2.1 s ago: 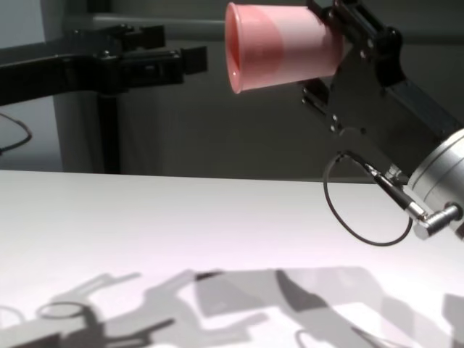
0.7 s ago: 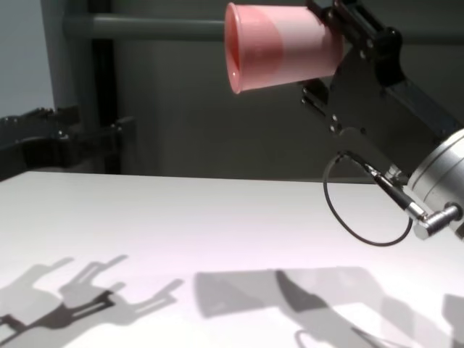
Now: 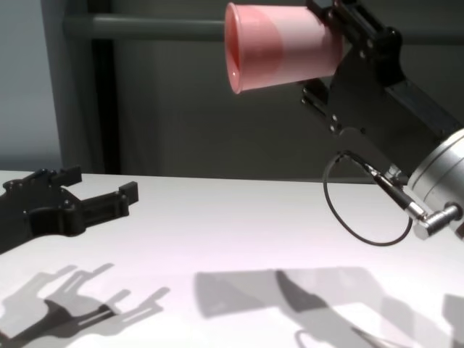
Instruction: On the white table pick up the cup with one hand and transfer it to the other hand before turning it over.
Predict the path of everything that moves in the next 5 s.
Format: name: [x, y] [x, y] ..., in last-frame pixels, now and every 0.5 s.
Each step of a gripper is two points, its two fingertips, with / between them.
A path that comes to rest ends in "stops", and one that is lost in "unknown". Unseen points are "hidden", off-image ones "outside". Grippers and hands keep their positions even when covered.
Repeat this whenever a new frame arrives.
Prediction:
pink plastic cup: [283, 46] [283, 46] [283, 46] [283, 46] [294, 58] [337, 65] [353, 65] [325, 95] [295, 154] [283, 198] [281, 224]
robot's left gripper: [84, 169]/[135, 184] [88, 182]/[139, 199] [92, 184]/[142, 201] stops
robot's right gripper: [314, 4]/[297, 62] [314, 4]/[297, 62] [314, 4]/[297, 62] [315, 6]/[298, 64] [327, 17]/[316, 73] [358, 19]/[359, 73] [363, 15]/[380, 62] [321, 46]/[353, 80] [281, 112]/[321, 130] [265, 165]/[308, 173] [259, 192]/[303, 195]

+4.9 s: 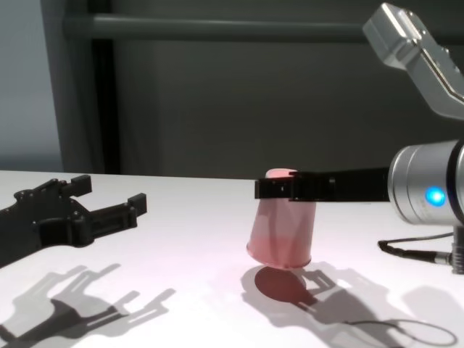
pink plastic cup: [282, 220] [278, 237] [281, 249] [281, 249] [281, 254] stops
robot's right gripper: [260, 188]/[304, 191] [256, 206]/[299, 207] [257, 216]/[300, 217] [258, 218]/[302, 219] [254, 217]/[305, 218] [251, 216]/[308, 218] [256, 203]/[313, 205] [279, 152]/[337, 156] [330, 108]/[387, 117] [380, 134]/[437, 144] [396, 179]/[453, 188]

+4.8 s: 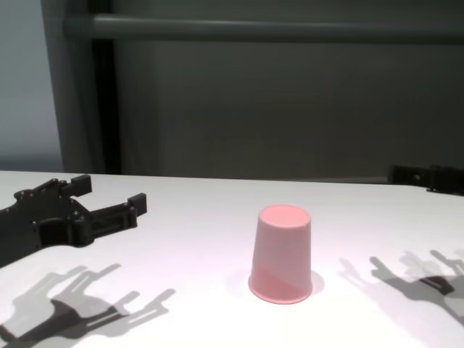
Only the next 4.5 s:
robot's right gripper: [393, 164]/[450, 173] [397, 189]/[453, 198] [396, 188]/[452, 196] stops

